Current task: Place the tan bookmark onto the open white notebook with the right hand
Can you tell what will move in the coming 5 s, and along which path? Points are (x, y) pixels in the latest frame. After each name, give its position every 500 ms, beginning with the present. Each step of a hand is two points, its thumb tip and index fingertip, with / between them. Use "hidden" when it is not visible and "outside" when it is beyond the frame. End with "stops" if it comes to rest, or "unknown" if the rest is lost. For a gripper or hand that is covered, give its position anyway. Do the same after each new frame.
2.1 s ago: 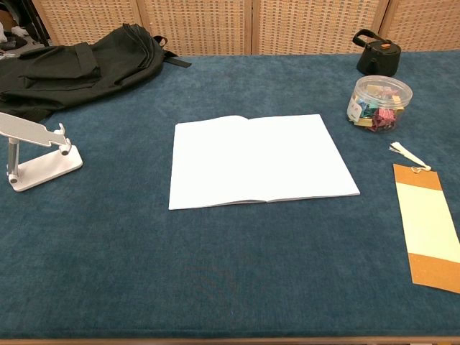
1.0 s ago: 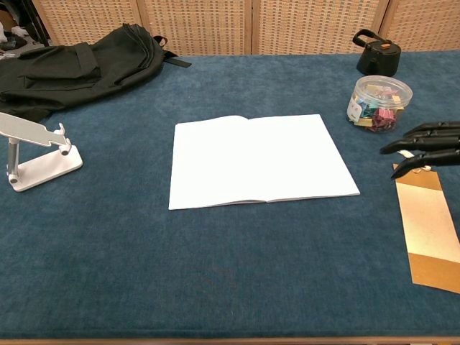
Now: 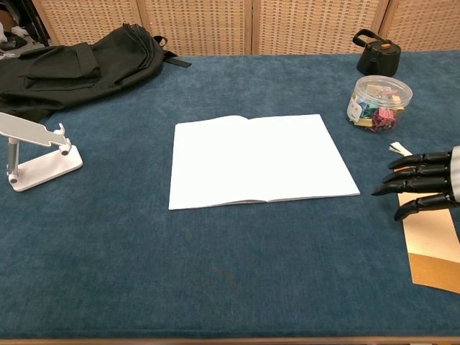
tan bookmark with tassel: (428, 224) (431, 225) (439, 227) (443, 224) (424, 178) (356, 127) (293, 106) (291, 116) (285, 149) (280, 150) (275, 151)
silver and black robot hand: (459, 233)/(395, 219) (459, 236)/(402, 222) (459, 237)/(413, 226) (459, 236)/(417, 226) (453, 206)/(405, 183) (375, 152)/(336, 132) (309, 125)/(272, 110) (308, 132)/(271, 118) (305, 167)/(266, 159) (305, 162)/(258, 153) (302, 149)/(241, 132)

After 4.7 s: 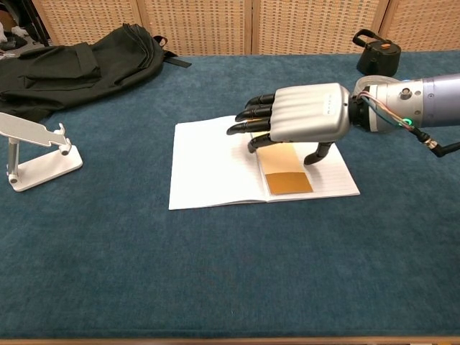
silver and black robot hand: (305, 162)/(252, 152) (300, 140)/(234, 119) (326, 145)/(266, 135) (348, 156)/(293, 154) (353, 187)/(298, 186) (346, 192)/(290, 190) (341, 194)/(285, 192) (337, 198)/(282, 198) (332, 200)/(278, 200) (334, 199)/(280, 199) (332, 195)/(278, 194)

